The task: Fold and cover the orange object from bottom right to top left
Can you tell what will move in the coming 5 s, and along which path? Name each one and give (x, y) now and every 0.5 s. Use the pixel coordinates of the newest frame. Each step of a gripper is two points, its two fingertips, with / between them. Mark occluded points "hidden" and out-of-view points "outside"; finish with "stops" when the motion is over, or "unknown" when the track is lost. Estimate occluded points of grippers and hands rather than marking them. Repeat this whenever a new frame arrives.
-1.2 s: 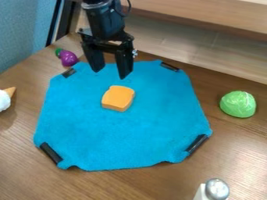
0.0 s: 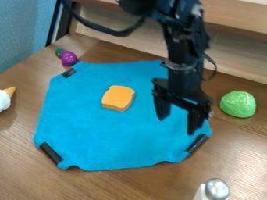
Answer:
blue cloth: (121, 115) (121, 116) (122, 117) (120, 117) (112, 116) (105, 114) (101, 109) (94, 106) (90, 106) stops
orange toy bread slice: (118, 99) (119, 99) (120, 100) (123, 101) (126, 103) hidden hidden hidden hidden hidden hidden
black robot gripper: (163, 119)/(191, 134) (174, 131)/(193, 141) (185, 143)/(195, 148) (187, 135)/(193, 138) (165, 112)/(171, 115) (119, 90)/(124, 92) (92, 81)/(97, 82) (77, 82)/(82, 82) (72, 91)/(77, 90) (74, 100)/(80, 100) (75, 94)/(87, 97)

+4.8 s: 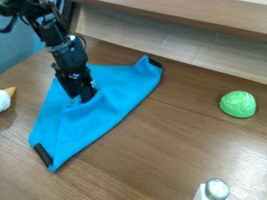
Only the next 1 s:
black robot gripper: (78, 99)/(87, 101) (69, 85)/(88, 91) (63, 74)/(83, 79)

